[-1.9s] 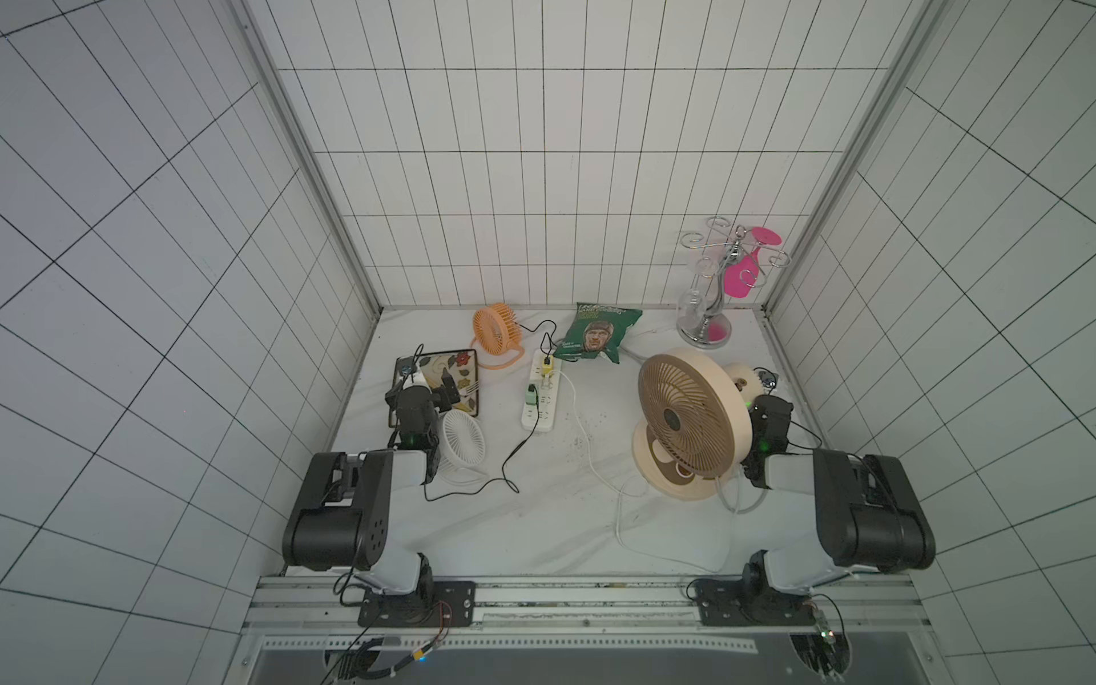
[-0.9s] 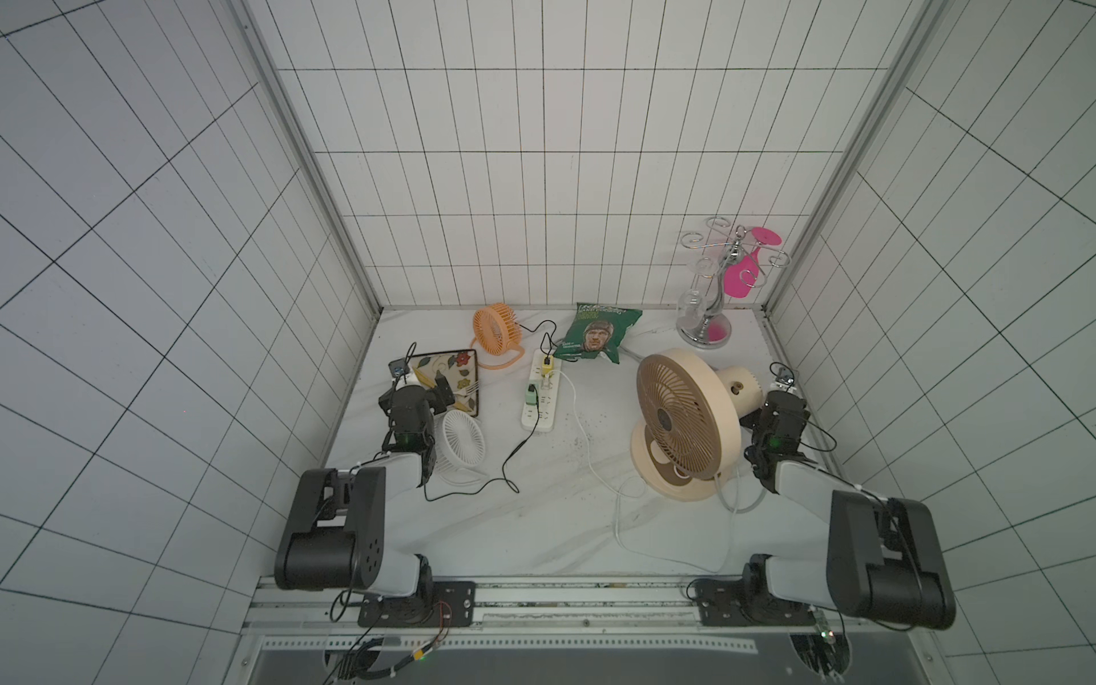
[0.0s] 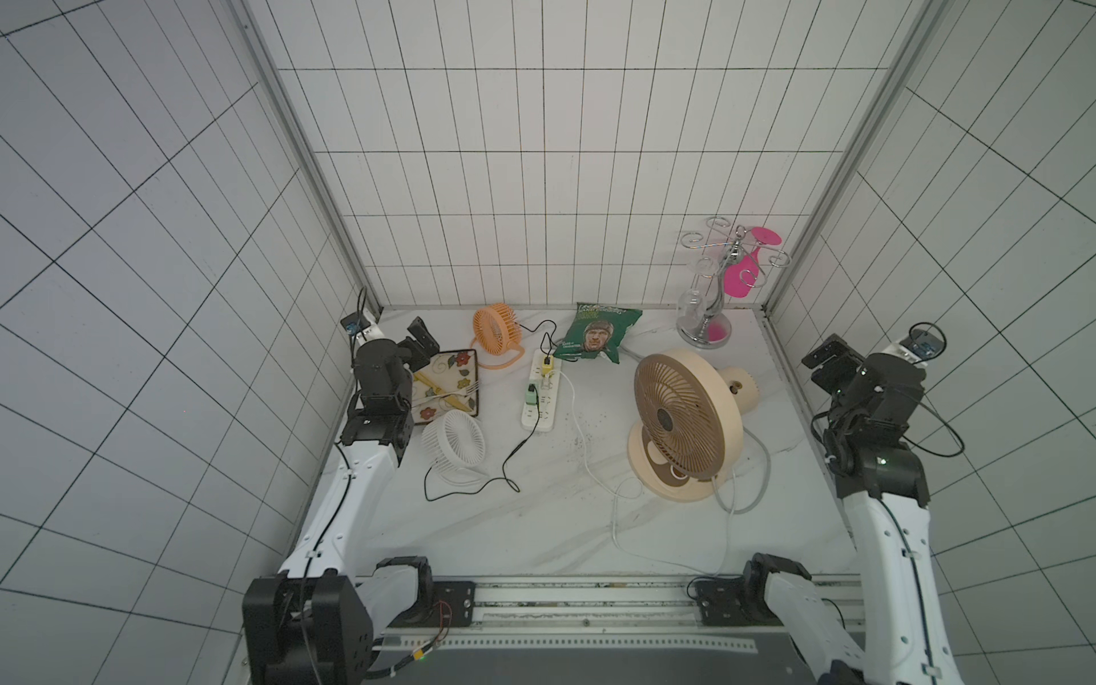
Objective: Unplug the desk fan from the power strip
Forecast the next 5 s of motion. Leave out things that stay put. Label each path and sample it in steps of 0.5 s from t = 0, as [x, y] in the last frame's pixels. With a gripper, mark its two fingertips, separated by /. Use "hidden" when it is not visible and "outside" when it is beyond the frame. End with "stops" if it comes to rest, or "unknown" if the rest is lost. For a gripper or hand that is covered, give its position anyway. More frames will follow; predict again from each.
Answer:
small white fan: [457, 445] [457, 445] [457, 445] hidden [452, 445] [430, 445] hidden hidden hidden [426, 447] [426, 447]
left gripper: [372, 329]/[420, 319] [436, 340]/[471, 331] [444, 359]/[472, 352] [490, 387]/[512, 396] [520, 409]/[537, 430] [493, 420]/[509, 440] [483, 397]/[502, 418] [450, 394]/[468, 408] stops
right gripper: [805, 361]/[837, 336] [688, 296]/[702, 326] [585, 340]/[597, 377] [566, 363]/[575, 397] [586, 359]/[592, 391] [586, 360]/[592, 392] [536, 373]/[545, 408] [509, 385]/[515, 416] [514, 382]/[518, 409] [518, 390]/[528, 406] [522, 412]/[546, 414]

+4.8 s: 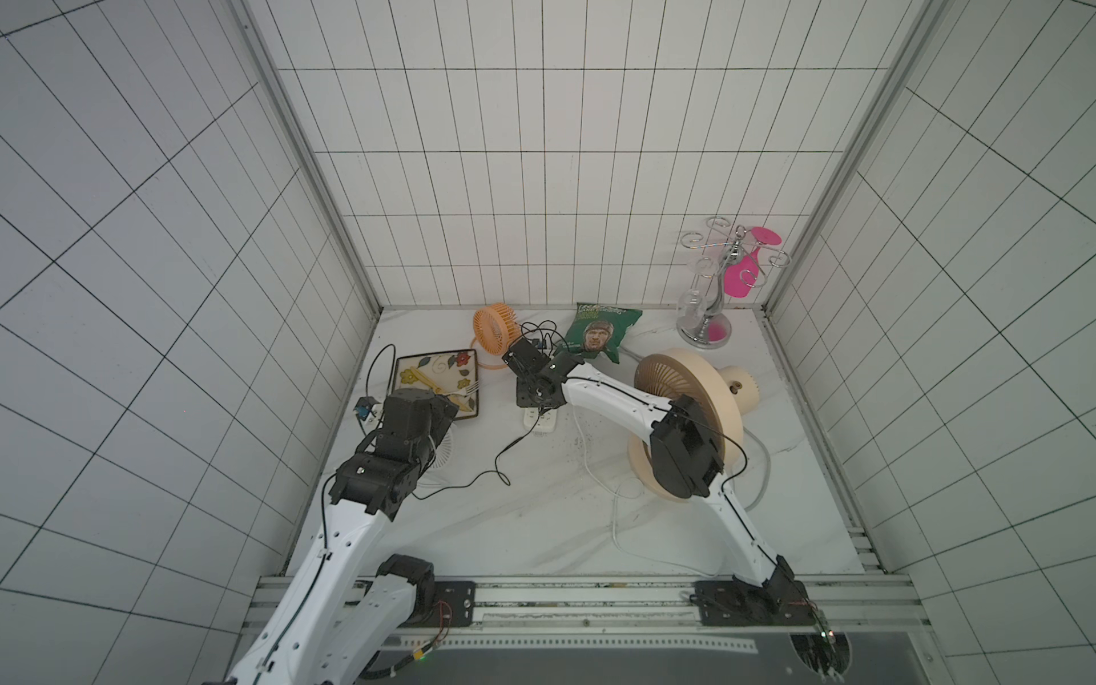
white power strip: [541, 394] [549, 410] [557, 426] [565, 440] stops
left gripper: [440, 394]/[459, 408] [452, 395]/[470, 411] [476, 398]/[492, 413] [511, 403]/[522, 417] [521, 408]/[520, 428] [531, 413]/[519, 438] [545, 420]/[533, 445] [553, 421]/[543, 444] stops
right gripper: [519, 404]/[543, 408] [526, 423]/[550, 425] [540, 446]/[563, 444] [558, 468]/[578, 460] [556, 465]/[577, 457] [555, 461]/[575, 454] [555, 461]/[575, 454] [555, 461]/[575, 454] [557, 464]/[575, 456] stops

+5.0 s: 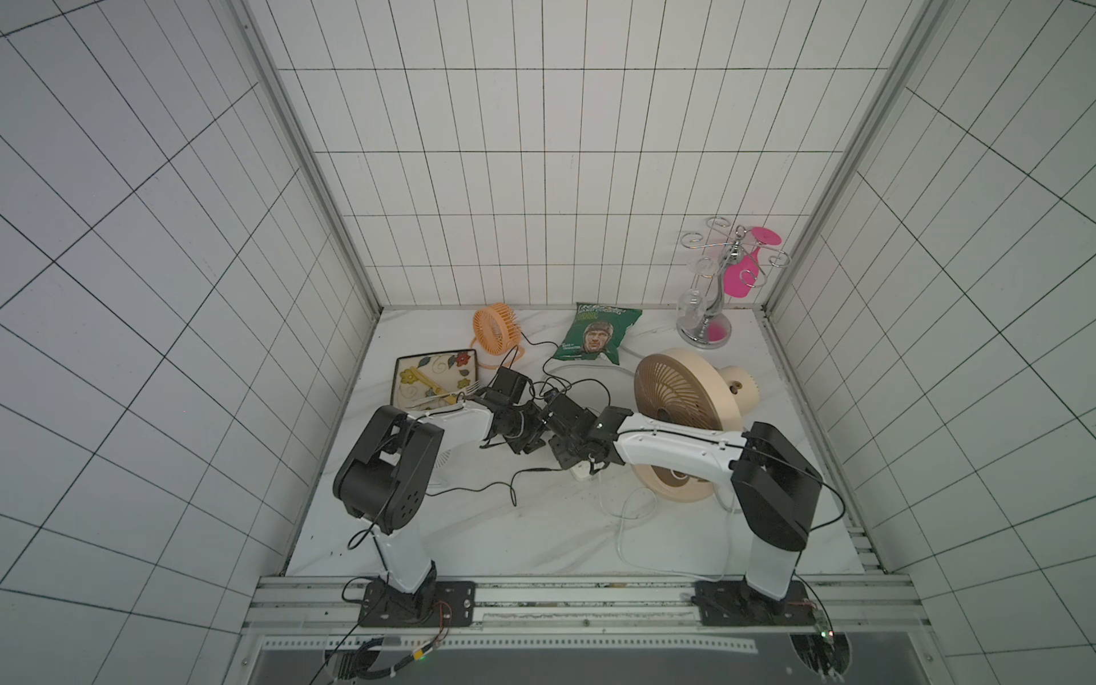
green plug adapter: hidden hidden hidden hidden hidden [487, 461] [480, 471] [472, 481] stops
left gripper: [557, 420]/[546, 442] [554, 419]/[543, 442] [552, 418]/[539, 443] [533, 413]/[523, 438] [448, 387]/[456, 408] [407, 375]/[425, 393] [432, 383]/[448, 399] [457, 391]/[470, 405] [502, 401]/[488, 433] stops
right gripper: [562, 469]/[579, 459] [562, 466]/[579, 456] [563, 462]/[580, 453] [555, 458]/[572, 452] [511, 454]/[527, 461] [495, 444]/[510, 459] [521, 425]/[535, 444] [546, 406]/[560, 428] [565, 402]/[579, 425] [562, 408]/[576, 430] [559, 412]/[573, 432]

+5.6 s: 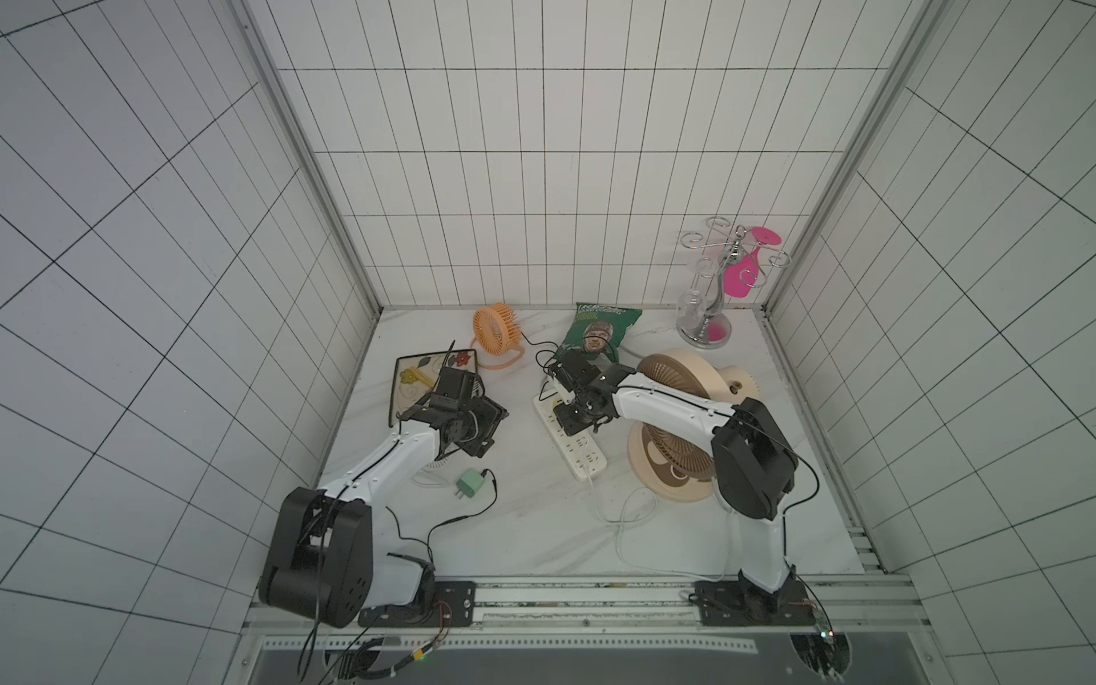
white power strip: [570, 437] [566, 445] [562, 452] stops
yellow plug adapter: [562, 411] [555, 417] [549, 423] stops
left gripper: [507, 411]/[493, 442] [519, 422]/[506, 448] [531, 432]/[520, 455] [539, 438]/[529, 458] stops
right gripper: [557, 416]/[570, 435] [553, 425]/[566, 444] [549, 433]/[562, 452] [546, 441]/[559, 459] [547, 443]/[559, 460] [550, 441]/[562, 457] [550, 440]/[562, 457] [551, 442]/[563, 457] [555, 420]/[567, 435] [569, 429]/[581, 446] [582, 438]/[594, 458]

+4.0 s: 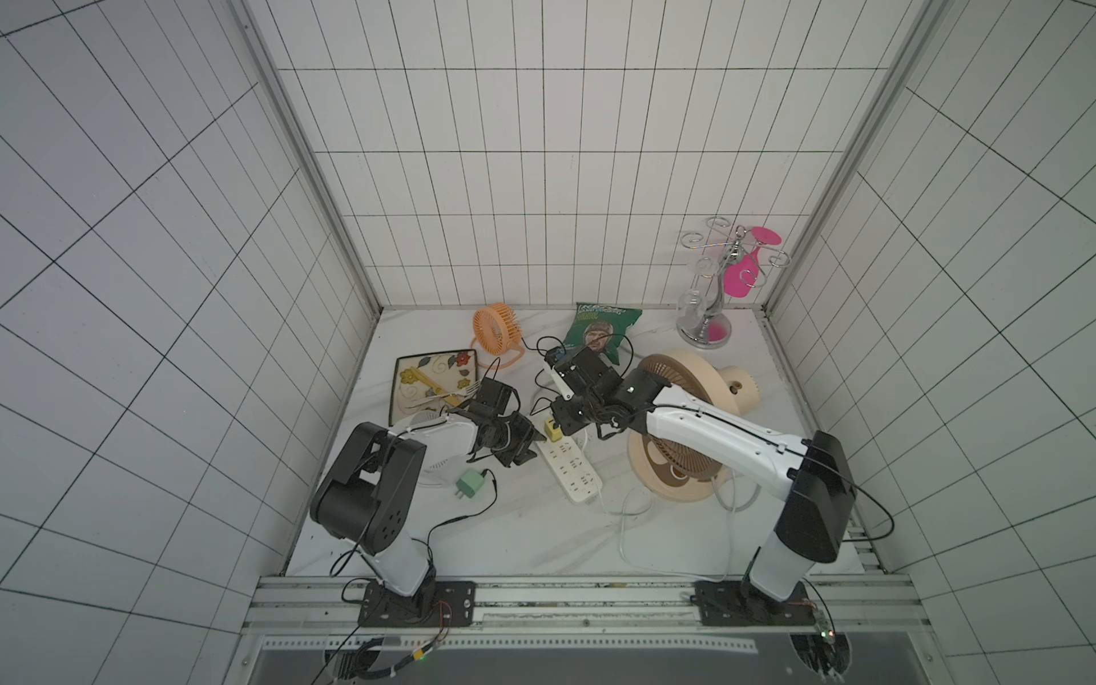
large beige desk fan: [688, 423] [688, 423] [688, 423] [688, 423] [688, 423] [688, 423] [688, 423] [689, 422] [697, 417] [730, 400] [752, 394]
left gripper: [546, 437]/[536, 456] [546, 437]/[535, 457] [546, 437]/[534, 458] [546, 437]/[533, 459] [519, 423]/[505, 450] [506, 425]/[490, 454] [495, 426]/[478, 457] stops
right gripper: [555, 420]/[567, 435] [568, 429]/[581, 446] [582, 438]/[594, 458] [596, 447]/[608, 469] [563, 426]/[577, 452] [569, 479]/[588, 503] [577, 523]/[599, 546] [606, 518]/[622, 535] [640, 500]/[649, 509] [664, 477]/[672, 485] [663, 457]/[670, 471]

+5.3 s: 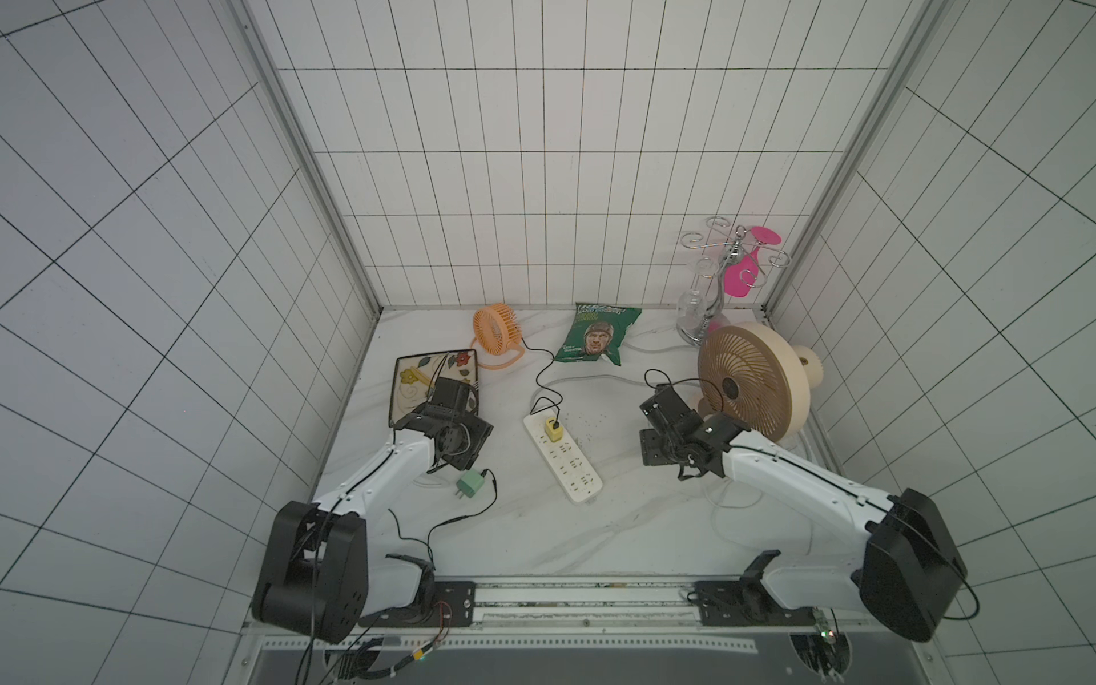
white power strip: [562, 457] [562, 457] [563, 457] [563, 457] [563, 459] [565, 462] [570, 464] stops
left gripper: [495, 426]/[478, 457] [506, 428]/[490, 456] [517, 429]/[502, 454] [528, 430]/[514, 452] [538, 435]/[526, 454] [541, 432]/[529, 450] [546, 432]/[534, 450] [550, 432]/[540, 449] [555, 432]/[545, 449] [557, 432]/[546, 449] [538, 419]/[530, 435]
right gripper: [642, 442]/[646, 466] [609, 437]/[615, 460] [576, 433]/[585, 453] [543, 428]/[555, 447] [543, 430]/[555, 447] [545, 435]/[555, 452] [549, 436]/[559, 453] [552, 438]/[564, 455] [553, 444]/[565, 461] [556, 436]/[568, 453] [551, 412]/[561, 428]

